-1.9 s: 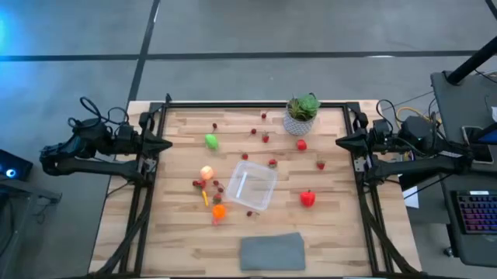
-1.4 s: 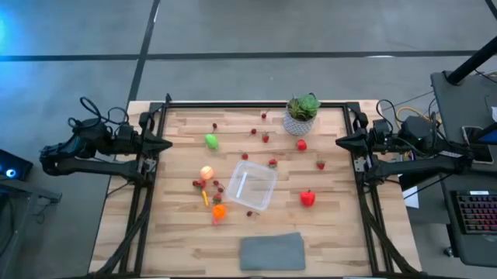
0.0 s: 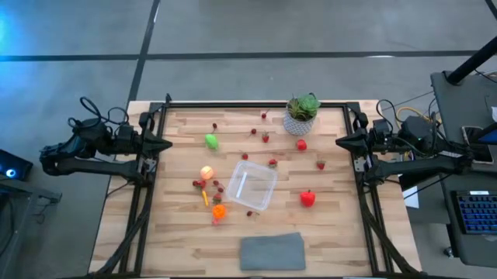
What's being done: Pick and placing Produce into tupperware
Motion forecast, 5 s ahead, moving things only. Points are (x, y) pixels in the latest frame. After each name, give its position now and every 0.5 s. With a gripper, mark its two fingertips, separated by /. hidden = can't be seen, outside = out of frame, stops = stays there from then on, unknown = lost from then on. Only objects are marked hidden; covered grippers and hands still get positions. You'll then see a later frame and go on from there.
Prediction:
robot's left gripper: (179, 145)/(179, 145) (179, 145)/(179, 145) (177, 139)/(177, 139) (170, 133)/(170, 133) (170, 133)/(170, 133) (171, 133)/(171, 133) (172, 133)/(172, 133) (180, 135)/(180, 135) stops
robot's right gripper: (335, 143)/(335, 142) (335, 142)/(335, 140) (319, 123)/(319, 123) (306, 124)/(306, 123) (298, 123)/(298, 122) (293, 118)/(293, 118) (284, 128)/(284, 128) (276, 134)/(276, 134) (296, 136)/(303, 133) (317, 160)/(327, 154) (319, 169)/(328, 165)

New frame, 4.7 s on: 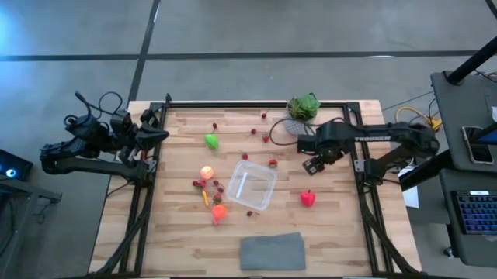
small red strawberry: hidden hidden hidden hidden (321, 164) hidden hidden hidden hidden hidden (262, 184)
robot's right gripper: (320, 168)/(329, 163) (318, 166)/(327, 163) (317, 165)/(326, 162) (315, 168)/(324, 164) (314, 165)/(323, 161) (316, 165)/(322, 162) (300, 161)/(306, 158) (266, 171)/(270, 166) (256, 184)/(262, 178) (270, 170)/(279, 161) (299, 153)/(309, 147)

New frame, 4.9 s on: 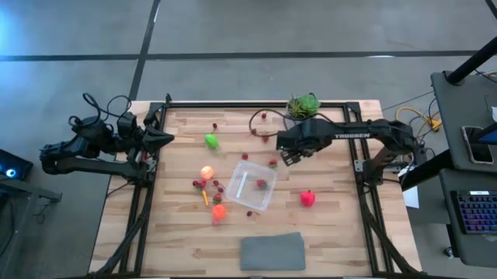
robot's left gripper: (182, 139)/(182, 139) (183, 139)/(183, 139) (183, 139)/(183, 139) (183, 139)/(183, 139) (181, 135)/(181, 135) (182, 136)/(182, 136) (181, 135)/(181, 135) (181, 127)/(181, 127) stops
robot's right gripper: (298, 155)/(309, 149) (299, 151)/(308, 144) (296, 151)/(306, 144) (295, 148)/(306, 146) (293, 140)/(305, 141) (299, 149)/(311, 145) (304, 158)/(316, 161) (295, 143)/(307, 142) (290, 147)/(305, 146) (293, 144)/(310, 143) (290, 145)/(307, 142)

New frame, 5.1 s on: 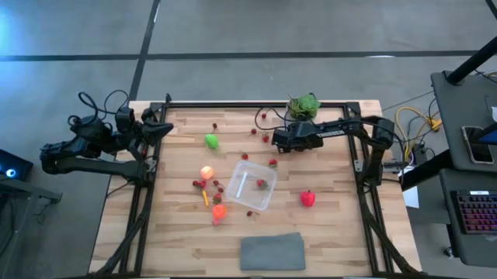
robot's left gripper: (182, 127)/(182, 127) (181, 126)/(181, 126) (181, 126)/(181, 126) (181, 126)/(181, 126) (181, 126)/(181, 126) (181, 126)/(181, 126) (181, 126)/(181, 126) (192, 130)/(192, 130) (204, 144)/(204, 144) (214, 149)/(214, 149) (209, 129)/(209, 129)
robot's right gripper: (290, 146)/(307, 143) (291, 146)/(305, 143) (292, 147)/(303, 144) (292, 149)/(301, 147) (274, 155)/(283, 152) (255, 175)/(264, 170) (251, 180)/(265, 174) (262, 160)/(277, 155) (290, 148)/(305, 142) (302, 139)/(318, 136) (306, 141)/(320, 138)

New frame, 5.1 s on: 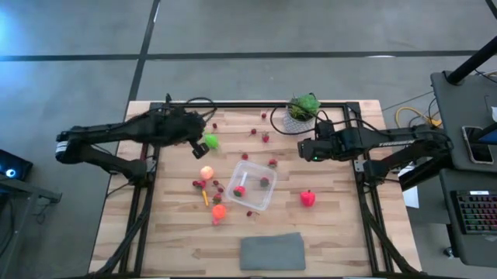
robot's left gripper: (202, 129)/(203, 129) (194, 129)/(203, 134) (202, 132)/(212, 130) (207, 140)/(217, 138) (203, 138)/(212, 137) (204, 141)/(212, 137) (204, 144)/(212, 140) (205, 145)/(213, 140) (210, 142)/(217, 137) (210, 140)/(217, 135) (209, 140)/(221, 132)
robot's right gripper: (306, 141)/(320, 137) (309, 138)/(324, 134) (314, 131)/(329, 128) (314, 132)/(329, 128) (315, 130)/(330, 126) (319, 122)/(334, 122) (329, 116)/(345, 113) (336, 116)/(351, 111) stops

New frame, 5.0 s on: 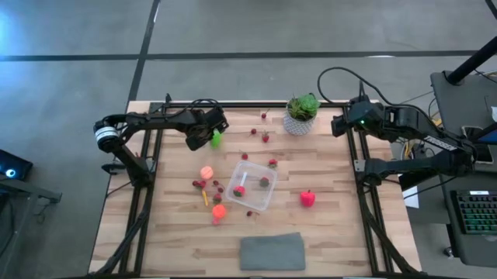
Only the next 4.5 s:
small red strawberry: (264, 182) (264, 182) (264, 182) (264, 182) (264, 182) (264, 182) (263, 181) (258, 178) stops
green lime: (215, 139) (215, 139) (216, 140) (219, 143) (228, 156) (238, 170) (246, 183) (252, 192) (255, 198) (255, 198)
robot's left gripper: (209, 140)/(221, 132) (211, 135)/(225, 135) (215, 140)/(229, 142) (217, 137)/(227, 139) (218, 137)/(228, 140) (243, 150)/(252, 154) (251, 181)/(263, 184) (221, 176)/(236, 180) (200, 170)/(213, 178) (210, 170)/(224, 176)
robot's right gripper: (334, 117)/(349, 111) (334, 117)/(349, 111) (334, 117)/(349, 111) (334, 118)/(349, 111) (334, 118)/(349, 111) (334, 118)/(349, 111) (340, 125)/(354, 116) (344, 126)/(358, 118) (343, 125)/(357, 117) (337, 147)/(348, 138)

